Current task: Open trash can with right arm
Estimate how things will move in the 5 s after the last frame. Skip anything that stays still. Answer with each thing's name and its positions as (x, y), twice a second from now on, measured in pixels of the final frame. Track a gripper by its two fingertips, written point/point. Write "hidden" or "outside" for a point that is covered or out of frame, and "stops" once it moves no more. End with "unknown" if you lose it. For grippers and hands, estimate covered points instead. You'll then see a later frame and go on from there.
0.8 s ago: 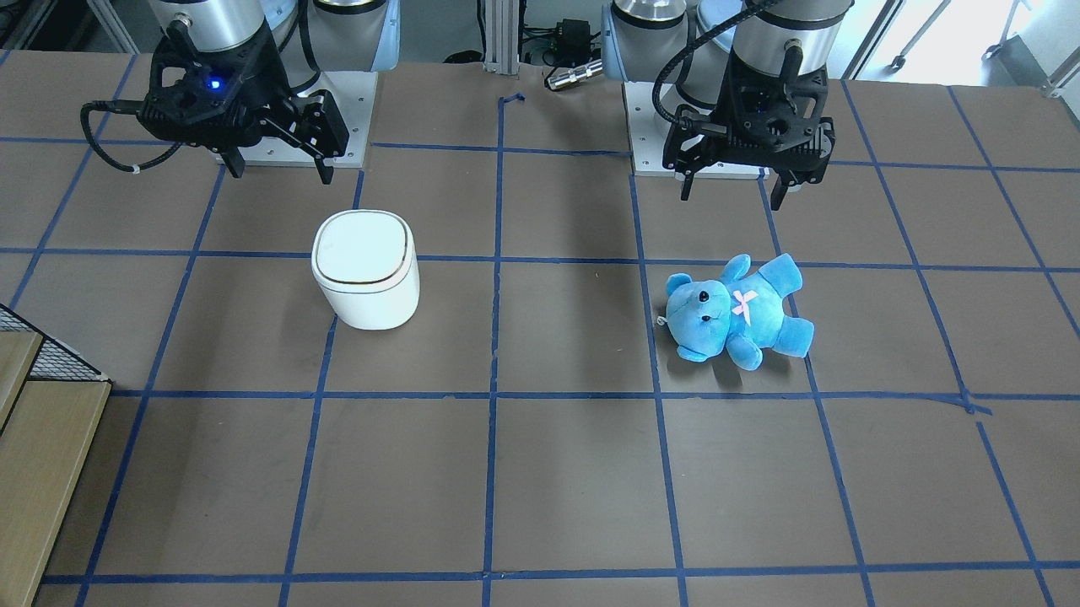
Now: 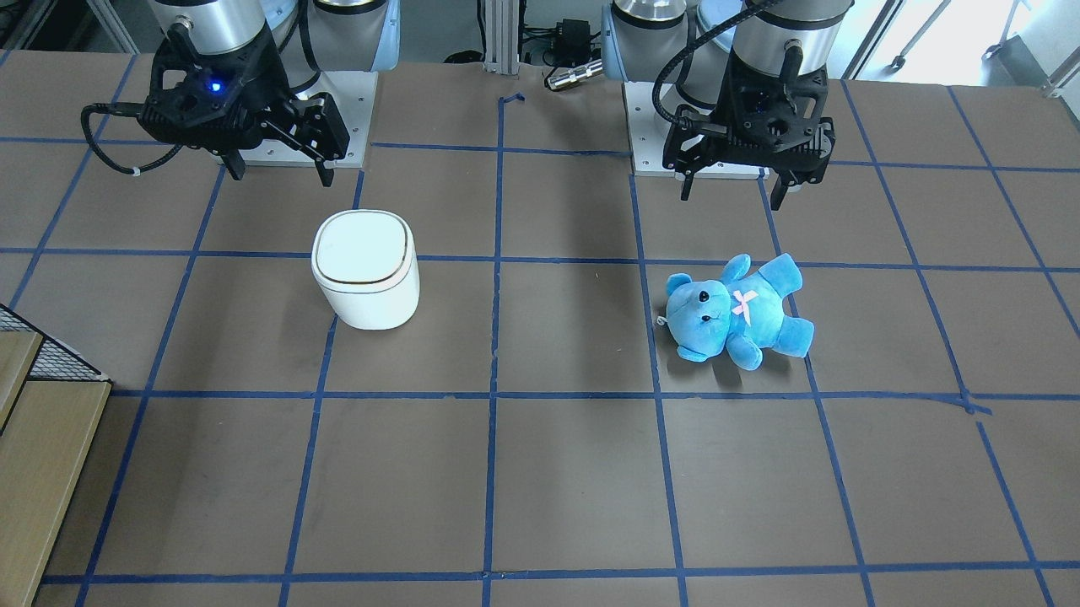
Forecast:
robot's right gripper: (326, 181)/(245, 174) (326, 181)/(245, 174) (326, 181)/(246, 173) (326, 181)/(246, 174) (326, 182)/(246, 175) (326, 182)/(245, 175) (324, 183)/(246, 177) (319, 189)/(267, 185) (312, 203)/(312, 203) (321, 227)/(321, 227) (328, 243)/(328, 243)

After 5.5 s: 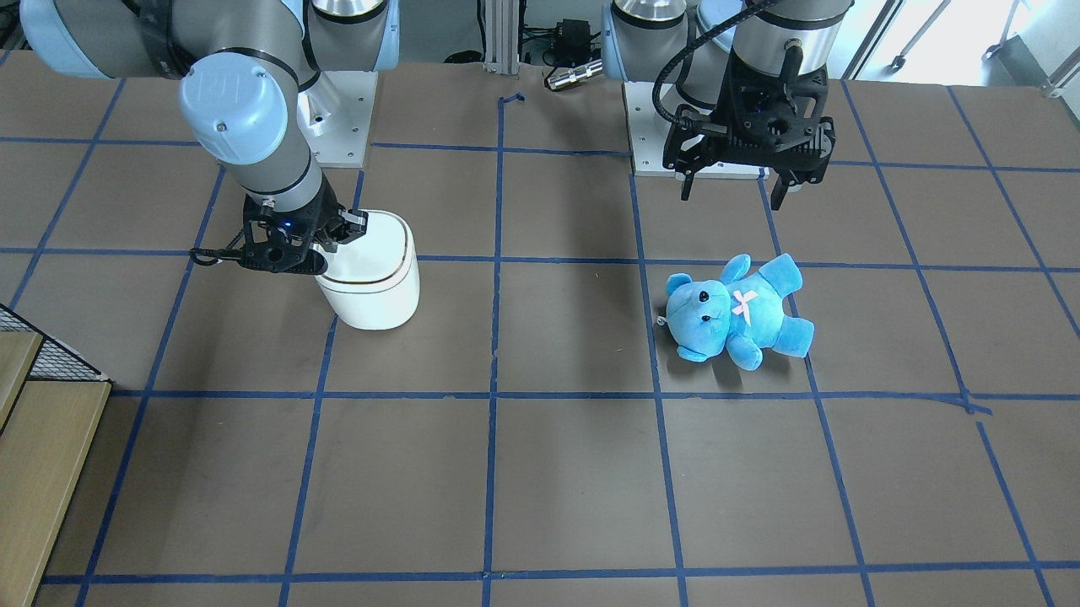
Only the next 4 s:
robot's right gripper: (331, 244)/(331, 244) (332, 247)/(332, 247) (332, 249)/(332, 249) (328, 252)/(305, 250) (329, 223)/(249, 216) (322, 195)/(241, 188) stops

